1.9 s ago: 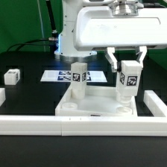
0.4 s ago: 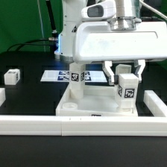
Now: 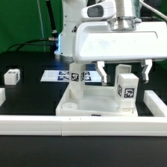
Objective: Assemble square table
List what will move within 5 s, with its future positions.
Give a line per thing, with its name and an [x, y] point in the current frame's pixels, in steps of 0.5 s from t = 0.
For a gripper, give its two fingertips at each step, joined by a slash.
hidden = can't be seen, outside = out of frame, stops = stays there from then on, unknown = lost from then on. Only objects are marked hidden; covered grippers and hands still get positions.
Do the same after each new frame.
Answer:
white square tabletop: [97, 103] [97, 103] [97, 103] [97, 103] [97, 103] [99, 103] [102, 103] [112, 104] [119, 105] stops
white table leg: [127, 93] [127, 93] [127, 93] [127, 93] [127, 93] [130, 93] [133, 93] [143, 95] [150, 95] stops
white table leg: [77, 79] [77, 79] [77, 79] [77, 79] [77, 79] [77, 79] [78, 80] [85, 82] [91, 82] stops
white table leg: [123, 82] [123, 82] [123, 82] [123, 82] [123, 82] [123, 81] [124, 81] [130, 82] [136, 82] stops
gripper: [111, 84]/[140, 83] [110, 84]/[140, 83] [110, 84]/[141, 82] [116, 87]/[146, 83] [113, 92]/[144, 88] [121, 92]/[139, 90] [125, 91]/[140, 92] [136, 92]/[148, 95] [146, 91]/[153, 95] [143, 91]/outside [137, 92]/outside

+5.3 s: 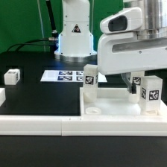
gripper: [136, 93]/outside [143, 92]/[160, 92] [148, 90]/[158, 94] [150, 90]/[160, 95] [142, 92]/outside [139, 92]/outside [146, 92]/[162, 93] [153, 90]/[162, 94] [152, 90]/[163, 95] [138, 91]/outside [133, 94]/[166, 92]

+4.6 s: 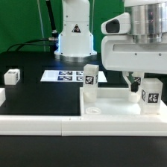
gripper: [137, 92]/outside [133, 94]/[166, 92] [143, 93]/[159, 93] [144, 90]/[156, 94] [144, 91]/[152, 95] [147, 90]/[148, 95] [150, 89]/[147, 95] [150, 83]/[166, 95] [137, 85]/outside [144, 88]/[158, 91] [149, 87]/[157, 92]

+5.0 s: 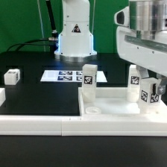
gripper: [149, 87]/[157, 92] [155, 89]/[155, 93] [154, 89]/[152, 93] [155, 87]/[152, 97] [151, 67]/[153, 73] [149, 67]/[150, 73] [149, 67]/[150, 73] [109, 52]/[120, 53] [87, 46]/[109, 44] [72, 48]/[101, 45] [17, 52]/[44, 51]

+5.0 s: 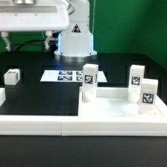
white table leg: [12, 77] [12, 77] [12, 77] [12, 77] [12, 77] [12, 77] [12, 77] [12, 77] [15, 68] [17, 59] [16, 50]
gripper: [17, 52]/[44, 51] [7, 52]/[35, 52] outside/[24, 63] outside/[23, 66] outside/[19, 72] outside/[17, 76] outside/[20, 77] [2, 76]/[17, 77] [4, 76]/[14, 77] [7, 66]/[17, 66] [7, 51]/[18, 51]

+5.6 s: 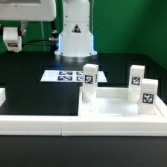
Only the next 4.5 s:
white table leg: [13, 39] [20, 43] [31, 47] [36, 49] [93, 68] [103, 67] [100, 75] [96, 83] [93, 88] [92, 88]
gripper: [4, 35]/[17, 35] [13, 40]/[26, 40] [38, 36]/[53, 37] [30, 36]/[44, 38] [88, 55]/[103, 56] [96, 55]/[111, 56] [67, 53]/[82, 53] [84, 73]/[99, 73] [88, 75]/[103, 75] [84, 76]/[99, 77]

